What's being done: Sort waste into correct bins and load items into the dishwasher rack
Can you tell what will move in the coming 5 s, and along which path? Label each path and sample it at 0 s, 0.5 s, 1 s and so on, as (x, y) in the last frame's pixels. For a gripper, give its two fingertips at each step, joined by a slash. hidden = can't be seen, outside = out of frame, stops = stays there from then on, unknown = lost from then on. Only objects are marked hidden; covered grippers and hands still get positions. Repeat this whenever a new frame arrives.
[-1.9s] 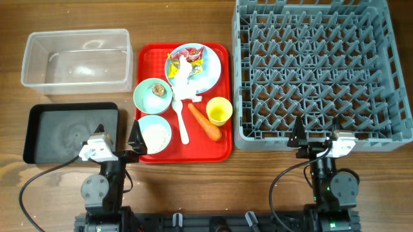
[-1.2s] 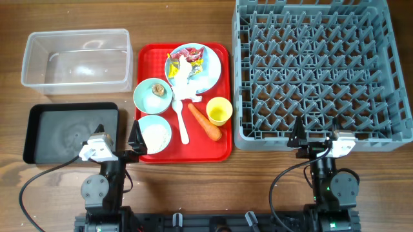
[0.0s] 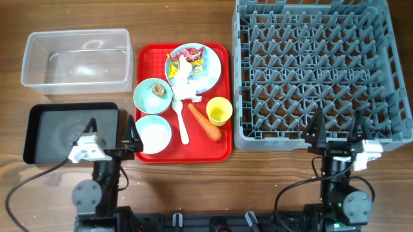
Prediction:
green bowl: (153, 96) (153, 96) (153, 96) (153, 97) (147, 105) (117, 118) (106, 113) (104, 116) (104, 113) hidden (158, 97)
brown food scrap: (158, 90) (158, 90) hidden hidden hidden (112, 123) hidden hidden (88, 155) hidden hidden
robot's left gripper: (94, 118)/(128, 114) (93, 56)/(130, 51) (185, 90)/(196, 89) (165, 94)/(173, 92) (171, 101)/(171, 101) (131, 102)/(132, 102) (101, 107)/(101, 107) (100, 109)/(100, 109) (94, 108)/(94, 108) (196, 70)/(196, 70) (166, 87)/(183, 83)
robot's right gripper: (320, 106)/(357, 108) (281, 38)/(314, 39) (280, 46)/(312, 52) (279, 52)/(310, 59) (279, 52)/(310, 59) (279, 50)/(311, 56) (279, 50)/(311, 57) (279, 52)/(310, 59) stops

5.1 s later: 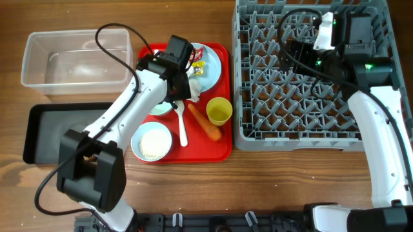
blue bowl: (152, 142) (152, 142) (153, 140) (112, 138) (71, 133) (78, 114) (85, 94) (174, 128) (168, 132) stops
yellow cup: (219, 111) (219, 111) (219, 111) (219, 111) (219, 111) (219, 111) (219, 111) (219, 111) (219, 111) (219, 111) (213, 102)
white rice: (154, 144) (154, 144) (155, 142) (113, 146) (71, 150) (74, 145) (76, 140) stops
robot's left gripper: (164, 95)/(182, 92) (168, 130)/(186, 130) (174, 140)/(174, 140) (125, 113)/(125, 113) (73, 119)/(73, 119) (64, 108)/(64, 108) (87, 92)/(87, 92) (197, 125)/(197, 125) (164, 114)/(192, 113) (180, 83)/(205, 82) (204, 104)/(211, 105)
robot's right gripper: (279, 54)/(311, 61) (279, 59)/(311, 65) (279, 59)/(311, 65) (279, 59)/(311, 65) (279, 58)/(311, 65) (279, 58)/(311, 65) (279, 59)/(311, 65) (279, 58)/(311, 65) (244, 63)/(272, 63) (236, 76)/(259, 74) (280, 66)/(305, 71)

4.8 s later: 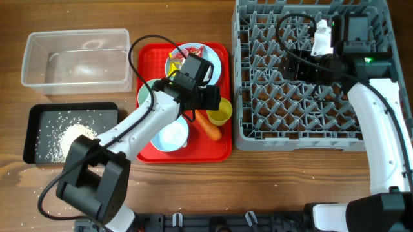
yellow cup: (219, 111) (205, 90) (185, 61) (178, 24) (182, 5) (201, 12) (207, 18) (214, 24) (215, 21) (213, 18) (210, 24)
robot's left gripper: (202, 97)/(221, 98) (197, 92)/(197, 92) (184, 62)/(184, 62) (184, 63)/(183, 62) (185, 63)/(183, 62) (174, 39)/(185, 34) outside (199, 13)/(222, 12) (200, 27)/(222, 26) (208, 27)/(222, 26) (203, 32)/(217, 31)
robot's right gripper: (280, 66)/(305, 71) (272, 63)/(297, 67) (191, 66)/(196, 54) (181, 66)/(184, 57) (225, 44)/(231, 42) (237, 51)/(256, 51) (260, 62)/(282, 65) (261, 65)/(285, 68) stops

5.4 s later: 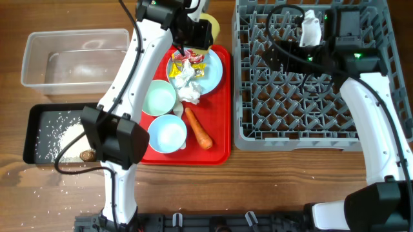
blue bowl: (167, 134) (167, 134) (167, 134) (167, 134) (167, 134) (167, 134) (167, 134) (165, 134) (160, 134) (156, 134) (226, 69)
yellow cup: (205, 31) (248, 93) (247, 110) (247, 126) (260, 128) (260, 128) (260, 128) (260, 128) hidden hidden (260, 128)
robot's left gripper: (195, 39)/(211, 42) (236, 90)/(249, 101) (244, 108)/(255, 121) (244, 117)/(253, 131) (252, 93)/(270, 121) (145, 31)/(189, 30) (64, 39)/(100, 16) (57, 54)/(86, 30) stops
robot's right gripper: (264, 55)/(289, 58) (288, 50)/(310, 56) (333, 48)/(351, 61) (332, 49)/(350, 62) (330, 53)/(348, 66) (262, 61)/(290, 56) (187, 104)/(210, 93) (181, 130)/(192, 126) (168, 130)/(182, 127) (174, 130)/(174, 130) (215, 75)/(215, 75)

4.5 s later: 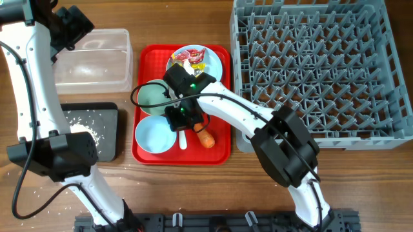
green bowl: (157, 98) (156, 95) (156, 93) (156, 93) (156, 93) (156, 93) (156, 93) (156, 93) (155, 93) (153, 91) (152, 88)
blue bowl: (156, 134) (226, 69) hidden hidden (281, 23) (274, 26) (262, 38) (254, 52) stops
robot's right gripper: (174, 130)/(174, 130) (215, 75)/(215, 75) outside (285, 20)/(285, 20) (274, 23)/(274, 23) (280, 21)/(280, 21) (235, 48)/(251, 34) (164, 81)/(183, 72) (163, 108)/(175, 108) (164, 105)/(179, 105) (162, 90)/(172, 90)

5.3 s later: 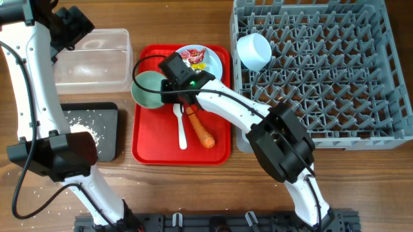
green bowl: (150, 90) (156, 94) (248, 21) (336, 16) (330, 21) (324, 26) (304, 47) (299, 52) stops
robot's left gripper: (58, 56)/(87, 32) (58, 56)/(87, 32) (58, 56)/(87, 32) (58, 56)/(87, 32) (58, 56)/(87, 32) (58, 56)/(87, 32) (58, 56)/(87, 32) (58, 54)/(87, 30) (187, 43)/(218, 34) (186, 56)/(211, 50) (193, 72)/(200, 72)
robot's right gripper: (168, 93)/(170, 93) (173, 91)/(173, 91) (283, 19)/(283, 19) outside (339, 12)/(339, 12) (338, 19)/(338, 19) (291, 32)/(311, 12) (257, 7)/outside (322, 18)/(362, 23) (320, 25)/(359, 30) (319, 29)/(358, 34)

